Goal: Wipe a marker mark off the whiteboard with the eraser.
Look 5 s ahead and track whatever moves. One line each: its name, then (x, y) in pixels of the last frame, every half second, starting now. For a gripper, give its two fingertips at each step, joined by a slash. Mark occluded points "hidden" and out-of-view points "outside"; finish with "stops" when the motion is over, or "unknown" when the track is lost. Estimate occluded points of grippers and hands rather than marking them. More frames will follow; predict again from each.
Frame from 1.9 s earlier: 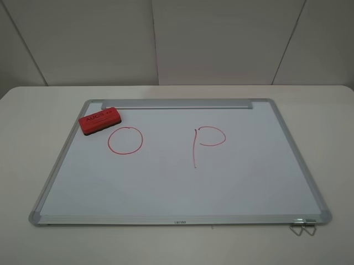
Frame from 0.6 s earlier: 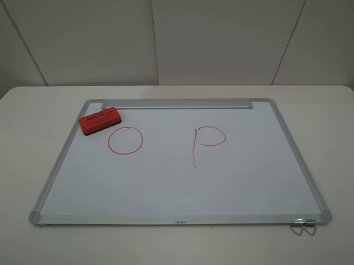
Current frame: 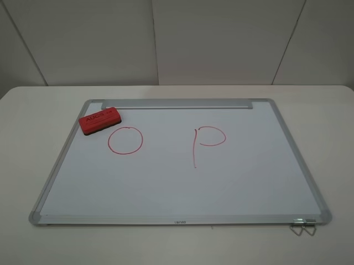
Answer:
red whiteboard eraser: (100, 121) (100, 121) (100, 121) (100, 121) (100, 121) (100, 121) (100, 121) (100, 121) (100, 121) (104, 121) (110, 132)
black robot gripper: outside (42, 91)/(40, 83) (64, 97)/(59, 88) (98, 108)/(90, 96) (96, 122)/(87, 107) (101, 127)/(92, 110) (104, 131)/(94, 113) (105, 132)/(95, 115) (104, 129)/(97, 119) (112, 126)/(100, 118) (120, 135)/(102, 129)

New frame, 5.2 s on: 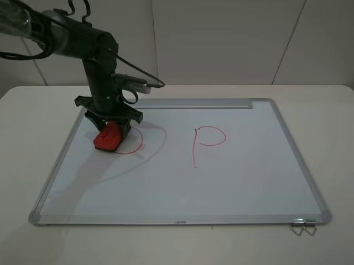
red whiteboard eraser: (112, 135) (122, 138) (137, 140) (135, 142) (101, 142) (119, 145) (148, 150) (148, 153) (122, 145) (99, 152) (94, 165)
black robot gripper: (123, 139)/(103, 133) (132, 141)/(113, 135) (147, 144)/(128, 137) (145, 146)/(126, 138) (112, 145)/(91, 140) (130, 149)/(110, 143) (158, 153)/(139, 146) (158, 157)/(139, 148) (134, 149)/(112, 143) (113, 155)/(88, 152) (108, 167)/(79, 166)

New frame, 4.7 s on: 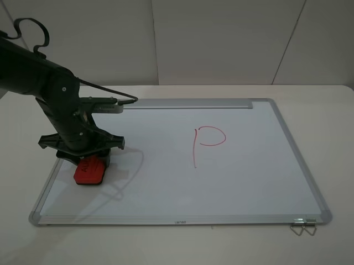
black robot gripper: (106, 168)/(81, 166) (110, 166)/(77, 166) (109, 150)/(73, 150) (79, 105)/(47, 103) outside outside outside outside outside outside outside

